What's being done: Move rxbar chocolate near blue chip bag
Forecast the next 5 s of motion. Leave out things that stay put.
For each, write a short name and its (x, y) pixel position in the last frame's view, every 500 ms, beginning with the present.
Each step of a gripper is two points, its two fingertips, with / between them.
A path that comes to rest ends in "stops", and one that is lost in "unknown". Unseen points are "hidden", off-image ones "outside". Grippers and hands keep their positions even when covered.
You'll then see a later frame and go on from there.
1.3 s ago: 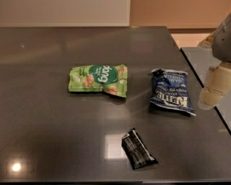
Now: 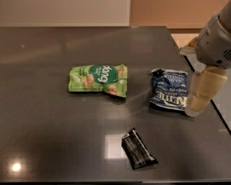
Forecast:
black rxbar chocolate bar: (138, 150) (138, 150) (138, 150) (138, 150) (138, 150) (138, 151) (137, 152) (140, 141) (149, 121) (156, 107) (163, 98)
blue Kettle chip bag: (171, 91) (171, 91) (171, 91) (171, 91) (171, 91) (171, 91) (171, 91) (171, 91) (171, 91) (172, 90) (175, 85)
robot gripper: (180, 52)/(190, 115) (164, 68)/(181, 143) (145, 92)/(172, 175) (135, 103)/(163, 182) (127, 111)/(155, 184) (126, 122)/(148, 178) (125, 134)/(140, 171) (131, 126)/(143, 155) (142, 112)/(150, 131) (153, 99)/(158, 111) (162, 90)/(165, 99)

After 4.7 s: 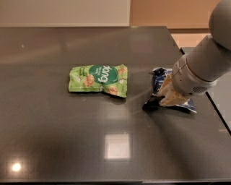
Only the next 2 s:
black rxbar chocolate bar: (158, 103) (164, 98) (166, 97) (165, 100) (162, 107)
blue Kettle chip bag: (172, 89) (175, 84) (177, 83) stops
robot gripper: (157, 95)/(160, 104) (163, 90)/(166, 99) (166, 89)/(168, 98) (166, 84)/(170, 103) (167, 69)/(175, 119)

